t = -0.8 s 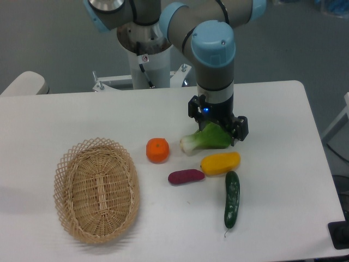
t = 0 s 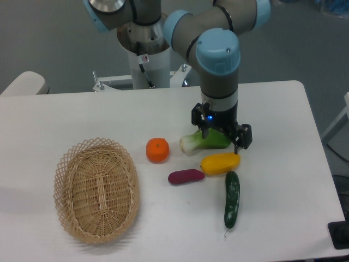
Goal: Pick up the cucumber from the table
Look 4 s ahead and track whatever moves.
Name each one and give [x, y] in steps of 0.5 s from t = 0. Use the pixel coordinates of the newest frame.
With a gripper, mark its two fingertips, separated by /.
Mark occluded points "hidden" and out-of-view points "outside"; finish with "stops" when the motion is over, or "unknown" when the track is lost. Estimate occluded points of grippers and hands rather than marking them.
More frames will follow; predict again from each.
dark green cucumber: [232, 199] [232, 199] [232, 199] [232, 199] [232, 199] [232, 199] [232, 201] [227, 199] [206, 184]
gripper: [237, 148]/[207, 134] [224, 169]/[193, 160] [228, 191]/[195, 185] [244, 210]/[212, 204] [248, 211]/[218, 204] [244, 206]/[215, 199] [234, 206]/[225, 203] [238, 213]/[228, 209] [201, 185]/[193, 180]

